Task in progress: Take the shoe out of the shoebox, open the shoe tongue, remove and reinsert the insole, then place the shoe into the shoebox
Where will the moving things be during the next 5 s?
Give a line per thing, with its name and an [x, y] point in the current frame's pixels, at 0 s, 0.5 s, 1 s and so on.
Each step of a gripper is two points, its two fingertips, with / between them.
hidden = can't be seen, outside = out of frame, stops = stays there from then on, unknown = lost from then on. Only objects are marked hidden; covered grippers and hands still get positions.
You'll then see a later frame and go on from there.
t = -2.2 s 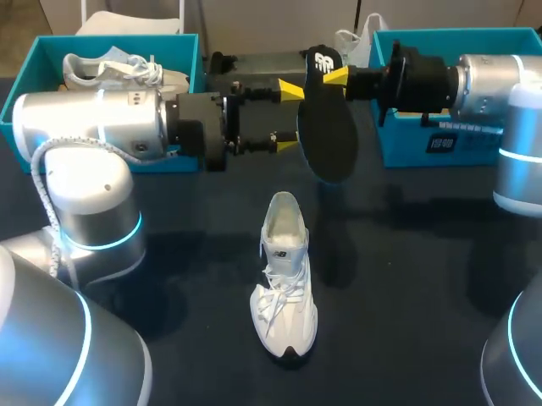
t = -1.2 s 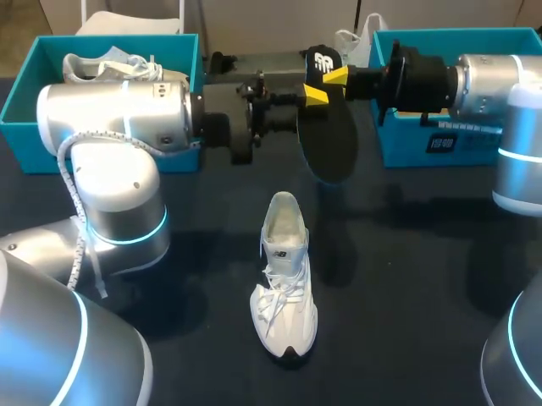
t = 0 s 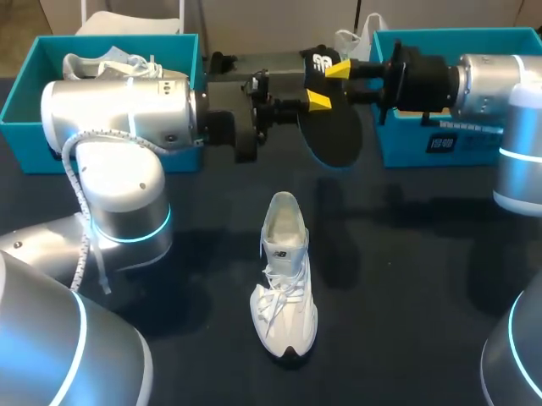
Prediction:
black and blue insole: [329, 112] [296, 114] [275, 111] [275, 106] [280, 101] [273, 100] [268, 109] [274, 125] [278, 141] [282, 156] [285, 156]
robot's left gripper: [328, 106]/[328, 108] [292, 108]/[291, 111] [271, 110]/[270, 113] [276, 108]/[276, 111] [277, 105]/[277, 107] [272, 99]/[272, 100] [273, 106]/[273, 105] [271, 109]/[272, 107] [275, 122]/[276, 120] [282, 137]/[282, 135] [284, 136]/[284, 134]
robot's right gripper: [325, 75]/[324, 87] [346, 61]/[339, 106] [355, 64]/[347, 110] [355, 64]/[348, 110] [355, 64]/[348, 110] [355, 64]/[348, 110] [355, 64]/[348, 110] [355, 64]/[348, 110] [355, 64]/[348, 110] [352, 69]/[347, 114] [340, 46]/[354, 90]

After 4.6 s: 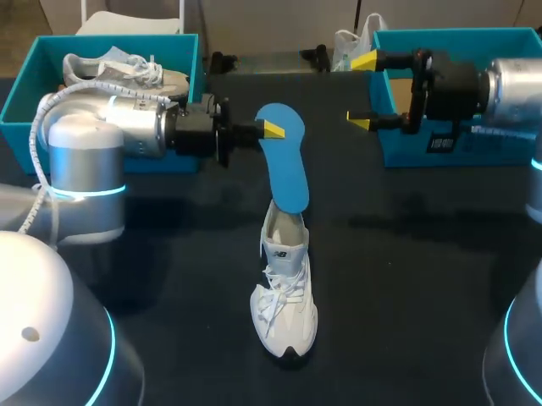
robot's right gripper: [349, 68]/[348, 113] [336, 43]/[354, 86] [312, 33]/[346, 71] [285, 40]/[331, 67] [272, 53]/[324, 71] [262, 60]/[317, 73] [270, 42]/[323, 64] [301, 41]/[344, 75] [315, 44]/[345, 85] [321, 56]/[338, 100] [327, 73]/[333, 116]

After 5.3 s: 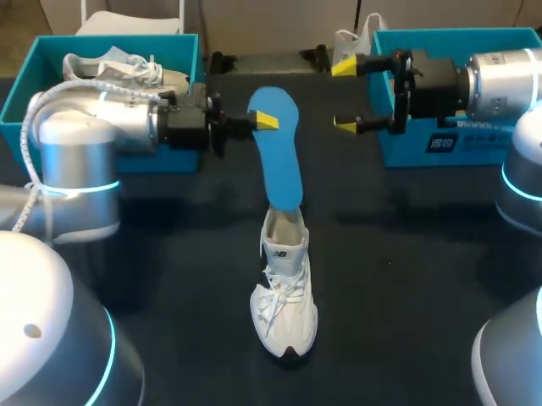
black and blue insole: [279, 145] [258, 111] [247, 95] [236, 78] [236, 76] [235, 81] [236, 91] [239, 104] [242, 110] [248, 118] [251, 122]
robot's left gripper: [277, 126]/[277, 124] [258, 100]/[258, 99] [253, 96]/[253, 96] [237, 85]/[237, 86] [240, 88]/[240, 90] [239, 87]/[239, 90] [239, 95]/[240, 98] [241, 101]/[241, 104] [244, 107]/[244, 109] [249, 115]/[249, 118] [251, 118]/[251, 121]
robot's right gripper: [333, 76]/[334, 119] [336, 78]/[336, 121] [336, 77]/[336, 121] [336, 77]/[336, 121] [336, 77]/[336, 120] [336, 77]/[336, 120] [336, 77]/[336, 120] [336, 77]/[335, 120] [329, 86]/[329, 128] [303, 111]/[304, 151] [293, 113]/[297, 151]

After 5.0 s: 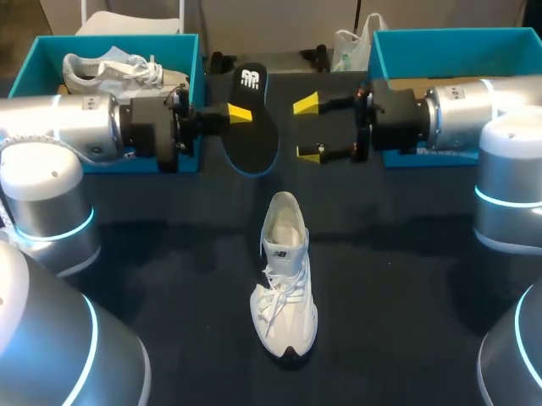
black and blue insole: [251, 122] [259, 123] [263, 124] [267, 126] [269, 127] [270, 127] [276, 129] [284, 125] [289, 120] [290, 121] [294, 124]
robot's left gripper: [251, 118]/[251, 121] [260, 119]/[260, 121] [264, 120]/[264, 122] [267, 122]/[267, 124] [269, 123]/[269, 125] [271, 124]/[271, 126] [268, 118]/[266, 137] [246, 111]/[237, 154] [233, 98]/[222, 147] [233, 94]/[217, 143] [230, 136]/[217, 178]
robot's right gripper: [293, 113]/[297, 151] [273, 126]/[279, 154] [269, 134]/[273, 150] [267, 140]/[269, 150] [267, 143]/[269, 152] [268, 144]/[269, 148] [274, 145]/[274, 146] [286, 141]/[286, 142] [289, 140]/[289, 141] [288, 143]/[288, 144] [294, 151]/[294, 152]

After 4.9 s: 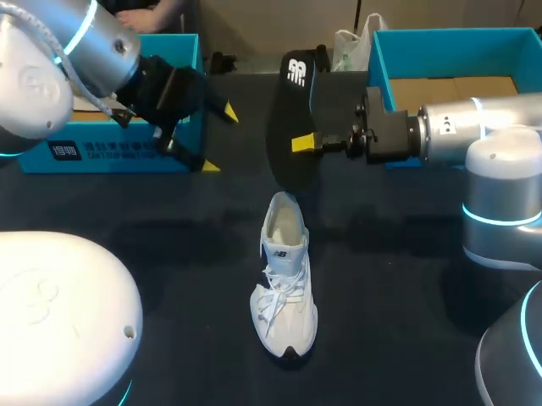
black and blue insole: [294, 123] [296, 129] [295, 133] [293, 140] [292, 142] [290, 143] [291, 145] [293, 149] [293, 154] [294, 159] [295, 162]
robot's left gripper: [232, 127]/[217, 169] [226, 149]/[216, 191] [232, 173]/[226, 213] [240, 191]/[232, 228] [243, 194]/[238, 231] [246, 200]/[241, 237] [252, 205]/[246, 242] stops
robot's right gripper: [293, 149]/[293, 149] [294, 157]/[294, 157] [292, 163]/[292, 163] [289, 170]/[289, 170] [286, 174]/[286, 174] [284, 174]/[284, 174] [285, 176]/[285, 176] [288, 178]/[288, 178] [285, 182]/[285, 181] [286, 186]/[286, 185] [288, 190]/[288, 190]

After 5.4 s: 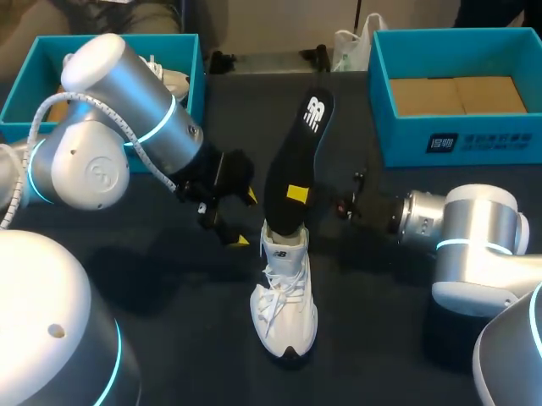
black and blue insole: [296, 165] [292, 165] [296, 171] [294, 181] [293, 194] [290, 201] [285, 199] [284, 196] stops
robot's right gripper: [288, 192]/[288, 192] [285, 192]/[285, 192] [288, 198]/[288, 198] [288, 207]/[288, 207] [285, 223]/[286, 223] [286, 236]/[286, 236] [281, 231]/[282, 230] [283, 227]/[283, 226] [279, 219]/[280, 217] [276, 202]/[276, 200] [275, 195]/[275, 194]

